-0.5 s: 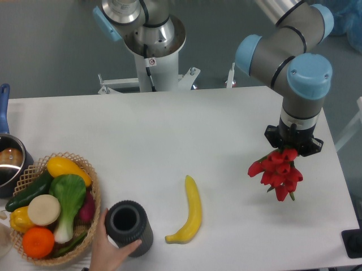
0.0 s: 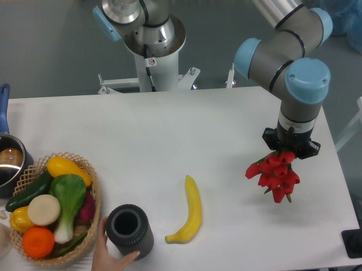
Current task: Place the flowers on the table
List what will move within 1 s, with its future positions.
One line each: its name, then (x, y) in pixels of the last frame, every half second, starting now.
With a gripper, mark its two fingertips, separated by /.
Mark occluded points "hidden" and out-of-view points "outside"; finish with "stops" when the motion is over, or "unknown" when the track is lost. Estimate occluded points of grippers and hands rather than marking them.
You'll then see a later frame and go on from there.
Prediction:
red tulip bouquet: (275, 174) (264, 180) (255, 190)
robot gripper: (282, 159)/(291, 161) (271, 166)/(280, 169) (259, 169)/(279, 176)

